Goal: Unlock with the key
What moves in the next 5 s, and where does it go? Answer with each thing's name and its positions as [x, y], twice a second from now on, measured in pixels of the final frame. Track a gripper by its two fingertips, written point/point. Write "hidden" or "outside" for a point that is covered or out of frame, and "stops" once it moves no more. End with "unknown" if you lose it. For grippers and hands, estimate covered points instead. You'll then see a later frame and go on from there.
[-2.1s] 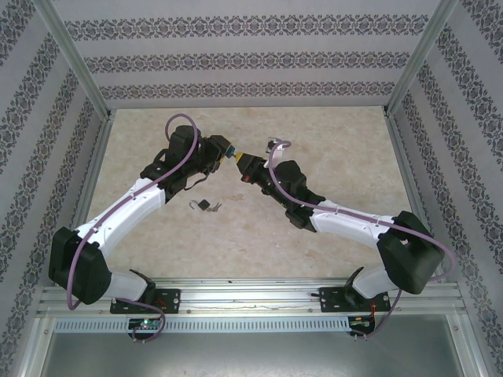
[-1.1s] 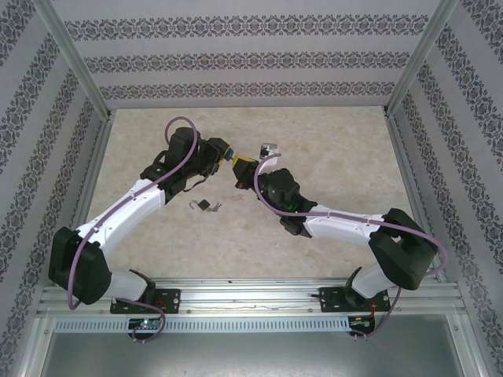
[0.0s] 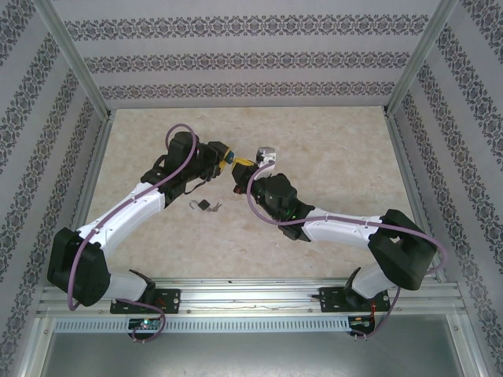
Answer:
blue padlock: [226, 154] [226, 155] [226, 154] [226, 155] [226, 155] [224, 158] [224, 162] [225, 166] [224, 165] stops
silver keys on a ring: [234, 163] [233, 163] [233, 163] [233, 163] [234, 163] [231, 166] [231, 172] [232, 179] [229, 177] [227, 175] [224, 174]
robot's left gripper: [227, 158]/[229, 151] [226, 159]/[228, 151] [226, 158]/[228, 151] [226, 158]/[228, 151] [226, 159]/[228, 151] [225, 163]/[228, 155] [224, 162]/[227, 155] [223, 169]/[227, 162] [224, 168]/[228, 162] [223, 167]/[227, 161] [220, 165]/[224, 159]
robot's right gripper: [234, 161]/[234, 161] [232, 162]/[233, 162] [232, 162]/[232, 162] [232, 164]/[232, 164] [233, 163]/[234, 162] [231, 162]/[231, 162] [231, 162]/[232, 162] [244, 173]/[248, 173] [232, 179]/[236, 179] [230, 175]/[231, 176] [228, 172]/[228, 172]

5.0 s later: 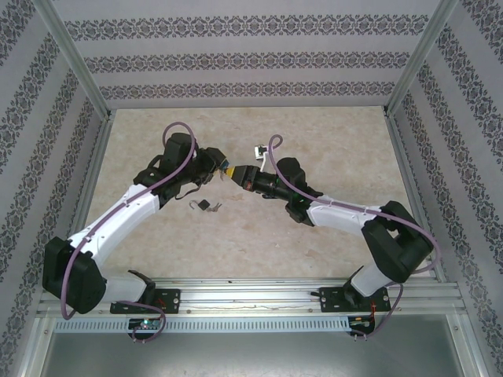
robot's left gripper: [220, 165]/[224, 159] [218, 160]/[222, 154] [222, 159]/[226, 153] [223, 162]/[228, 156] [221, 158]/[225, 152] [222, 161]/[228, 156] [213, 160]/[221, 157] stops
robot's right gripper: [228, 172]/[228, 172] [226, 167]/[226, 168] [227, 168]/[228, 168] [230, 169]/[230, 169] [228, 166]/[229, 166] [237, 173]/[242, 174] [230, 185]/[235, 183] [226, 178]/[231, 174] [216, 174]/[220, 171] [214, 173]/[216, 171] [217, 176]/[217, 176]

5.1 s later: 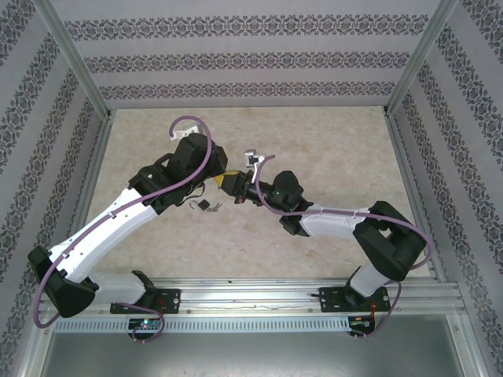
blue padlock: [218, 165] [219, 165] [220, 164] [220, 164] [219, 160] [217, 152] [217, 147] [221, 151] [224, 157] [226, 158] [231, 156]
silver keys on a ring: [219, 181] [220, 181] [222, 180] [223, 179] [223, 177] [223, 174] [223, 169] [226, 170] [229, 172] [232, 171] [238, 167]
robot's left gripper: [212, 158]/[221, 155] [216, 152]/[224, 149] [213, 158]/[221, 154] [216, 162]/[223, 158] [215, 161]/[222, 157] [214, 157]/[219, 153] [216, 149]/[220, 145] [217, 154]/[221, 149] [223, 163]/[227, 157] stops
robot's right gripper: [217, 175]/[217, 175] [218, 169]/[219, 169] [229, 177]/[232, 175] [224, 172]/[228, 170] [221, 172]/[221, 172] [220, 167]/[220, 167] [221, 160]/[221, 160] [235, 170]/[238, 169] [231, 178]/[240, 172] [222, 168]/[231, 164] [225, 164]/[227, 163]

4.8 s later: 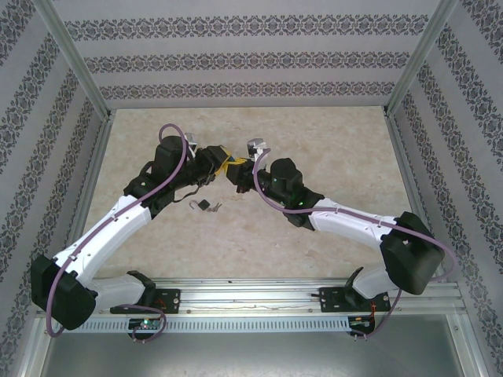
blue padlock: [227, 156] [237, 155] [245, 164] [245, 170] [243, 174] [244, 179] [242, 182] hidden hidden hidden [241, 196]
silver keys on a ring: [234, 167] [244, 167] [254, 177] [255, 182] [252, 187] [253, 192] hidden hidden hidden hidden hidden
robot's left gripper: [225, 162]/[228, 156] [222, 165]/[227, 155] [226, 162]/[231, 155] [230, 164]/[236, 157] [243, 167]/[244, 167] [242, 171]/[245, 168] [212, 169]/[216, 161] [195, 176]/[199, 168] stops
robot's right gripper: [225, 164]/[227, 163] [236, 164]/[238, 163] [248, 174]/[249, 173] [248, 179]/[249, 177] [245, 185]/[246, 183] [247, 188]/[249, 185] [246, 189]/[248, 187] [240, 182]/[242, 181] [248, 191]/[249, 189] [244, 197]/[246, 195] [238, 205]/[245, 196]

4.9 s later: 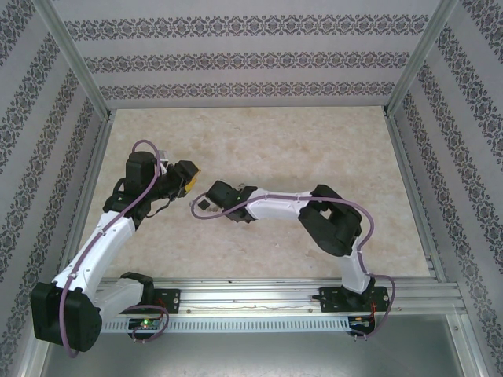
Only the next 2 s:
robot's left gripper: [195, 178]/[199, 170] [185, 180]/[198, 160] [146, 179]/[174, 168] [132, 192]/[158, 184] [140, 180]/[166, 176]
robot's right gripper: [238, 205]/[244, 198] [236, 190]/[261, 173] [312, 163]/[342, 165] [336, 177]/[365, 182] [332, 172]/[359, 175]

